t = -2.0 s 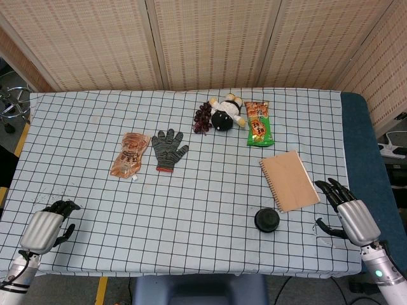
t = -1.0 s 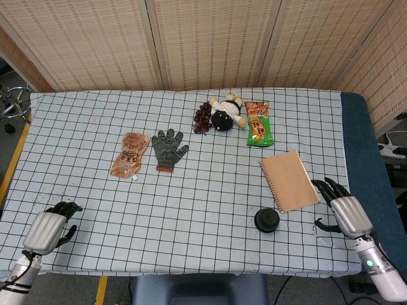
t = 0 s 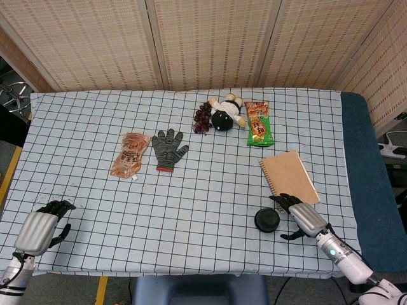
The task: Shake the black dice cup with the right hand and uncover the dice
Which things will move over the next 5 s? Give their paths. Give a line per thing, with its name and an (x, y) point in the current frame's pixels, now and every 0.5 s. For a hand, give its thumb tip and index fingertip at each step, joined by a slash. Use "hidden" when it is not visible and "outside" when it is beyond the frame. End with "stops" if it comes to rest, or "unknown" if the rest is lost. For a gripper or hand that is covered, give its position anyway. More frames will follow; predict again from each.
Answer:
black dice cup cover: (267, 220) (267, 220) (267, 220) (268, 221) (270, 224) (270, 220) (275, 209) (291, 196) (294, 194) (291, 195) (289, 195)
black dice cup base with white dice: (266, 220) (266, 220) (266, 220) (267, 222) (270, 225) (270, 220) (274, 210) (291, 197) (293, 194) (288, 195) (290, 196)
right robot hand: (280, 236)/(270, 197) (275, 236)/(263, 199) (270, 237)/(257, 201) (270, 238)/(258, 207) (273, 237)/(263, 212) (273, 233)/(263, 207) (277, 223)/(268, 197) (293, 211)/(285, 184) (295, 210)/(287, 182) (289, 210)/(286, 181) (289, 210)/(283, 182)

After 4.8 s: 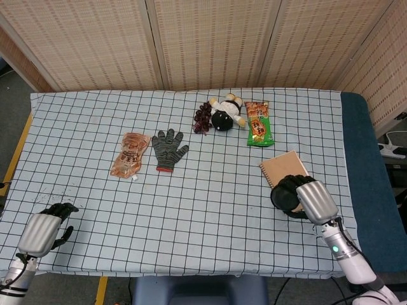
black dice cup cover: (286, 197) (295, 193) (284, 196) (290, 194) (290, 196) (274, 206) (267, 210) (267, 206) (268, 205) (284, 196) (295, 206)
black dice cup base with white dice: (286, 197) (296, 193) (284, 196) (289, 194) (289, 197) (273, 207) (264, 211) stops
right robot hand: (286, 212)/(279, 184) (295, 208)/(290, 180) (285, 211)/(278, 182) (290, 208)/(285, 181) (290, 210)/(285, 184) (276, 220)/(268, 194) (270, 222)/(260, 197) (272, 218)/(261, 194) (272, 217)/(263, 193) (286, 210)/(279, 184) (297, 218)/(290, 194)

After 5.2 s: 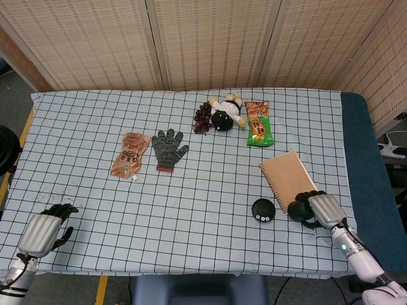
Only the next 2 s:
black dice cup cover: (300, 210) (295, 216) (294, 227) (290, 231) (289, 232)
right robot hand: (303, 222)/(296, 198) (297, 227)/(290, 203) (298, 237)/(288, 214) (301, 239)/(286, 204) (303, 236)/(288, 196)

